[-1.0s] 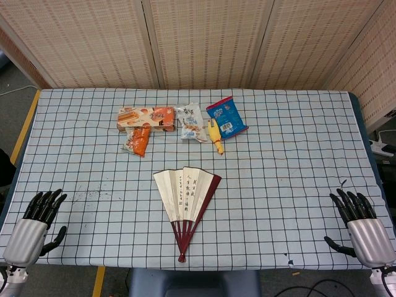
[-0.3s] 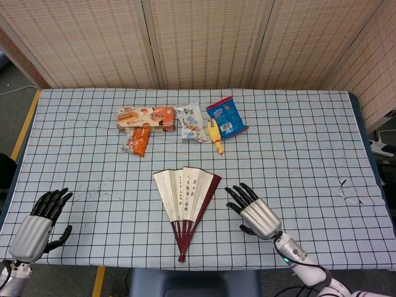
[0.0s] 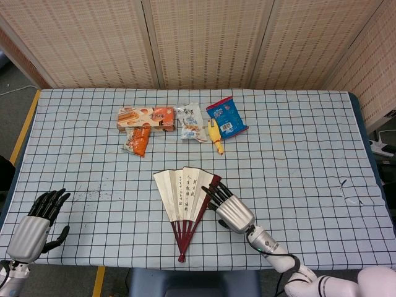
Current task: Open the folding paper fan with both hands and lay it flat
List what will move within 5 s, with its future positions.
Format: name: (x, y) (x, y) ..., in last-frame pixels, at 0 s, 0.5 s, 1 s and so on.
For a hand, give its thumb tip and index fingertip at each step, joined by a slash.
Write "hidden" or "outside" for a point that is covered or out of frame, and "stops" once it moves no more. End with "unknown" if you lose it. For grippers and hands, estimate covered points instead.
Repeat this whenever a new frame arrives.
folding paper fan with dark red ribs: (187, 201) (184, 202) (178, 199) (170, 198) (159, 198) (152, 196) (150, 194) (164, 187) (176, 192) (190, 203) (201, 207)
left robot hand: (67, 226)/(70, 194) (67, 228)/(69, 196) (64, 226)/(67, 194) (82, 224)/(86, 195) (107, 225)/(117, 197) (117, 229)/(134, 198) (117, 226)/(133, 200) (112, 212)/(120, 198) (110, 209)/(114, 189) (101, 208)/(103, 182) (99, 210)/(100, 183)
right robot hand: (219, 221)/(208, 205) (199, 216)/(189, 202) (189, 215)/(180, 201) (179, 210)/(170, 196) (166, 205)/(160, 194) (157, 203)/(154, 194) (158, 199)/(156, 191) (183, 204)/(182, 195) (208, 213)/(207, 205) (227, 227)/(225, 219) (255, 234)/(242, 214)

